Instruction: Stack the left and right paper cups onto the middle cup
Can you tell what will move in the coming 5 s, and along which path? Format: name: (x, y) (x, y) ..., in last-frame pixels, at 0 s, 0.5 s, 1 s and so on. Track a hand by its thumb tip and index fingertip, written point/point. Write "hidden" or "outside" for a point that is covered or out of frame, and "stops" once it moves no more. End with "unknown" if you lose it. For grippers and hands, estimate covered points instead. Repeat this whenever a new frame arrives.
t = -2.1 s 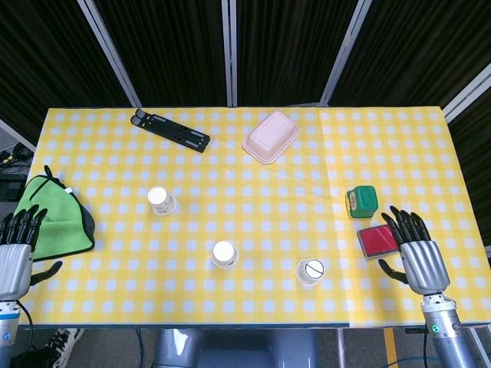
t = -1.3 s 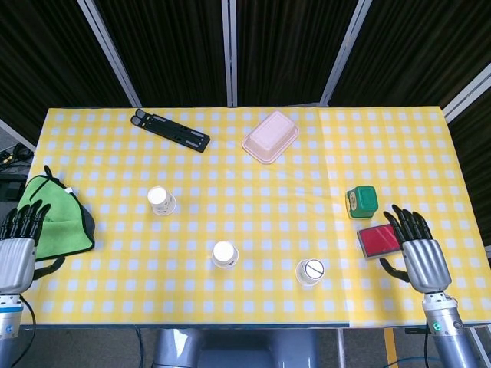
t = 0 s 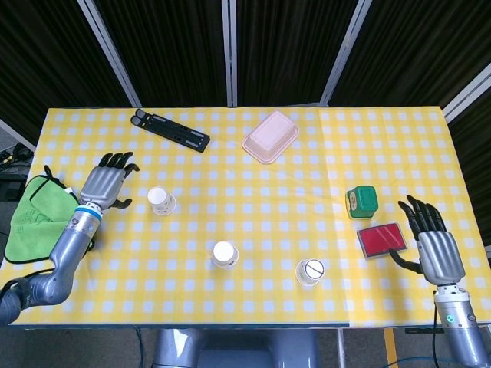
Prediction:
white paper cup: (161, 201) (161, 201) (163, 199) (164, 199) (176, 198) (203, 229) (213, 246) (221, 252) (225, 254) stops
left robot hand: (130, 201)/(139, 169) (146, 204)/(153, 177) (153, 202)/(161, 181) (153, 204)/(161, 183) (162, 203)/(172, 183) (186, 235)/(202, 215) (196, 250)/(215, 227) (191, 253)/(214, 215) (151, 253)/(165, 202) (90, 270)/(86, 215) (82, 268)/(77, 214)
right robot hand: (390, 250)/(399, 202) (391, 248)/(400, 201) (391, 248)/(400, 201) (390, 250)/(399, 202) (390, 250)/(400, 202) (392, 250)/(402, 201) (394, 249)/(405, 201) (395, 249)/(407, 201) (387, 251)/(395, 204) (361, 259)/(361, 214) (316, 271)/(305, 239)

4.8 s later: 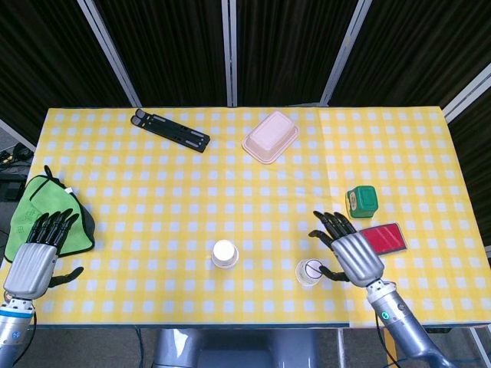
white paper cup with black line: (310, 272) (310, 272) (310, 272) (311, 271) (315, 267) (283, 251) (251, 250) (232, 256) (228, 253) (224, 251) (224, 252)
left robot hand: (82, 268)/(78, 214) (81, 268)/(75, 213) (80, 267)/(74, 212) (81, 268)/(75, 212) (82, 268)/(77, 214) (79, 266)/(73, 212) (75, 263)/(67, 209) (70, 261)/(59, 207) stops
right robot hand: (320, 268)/(309, 235) (307, 277)/(295, 248) (312, 281)/(299, 250) (315, 280)/(306, 255) (321, 276)/(315, 254) (291, 264)/(284, 240) (261, 265)/(251, 240) (240, 270)/(230, 246) (237, 265)/(226, 242) (232, 264)/(222, 240) (235, 261)/(219, 231)

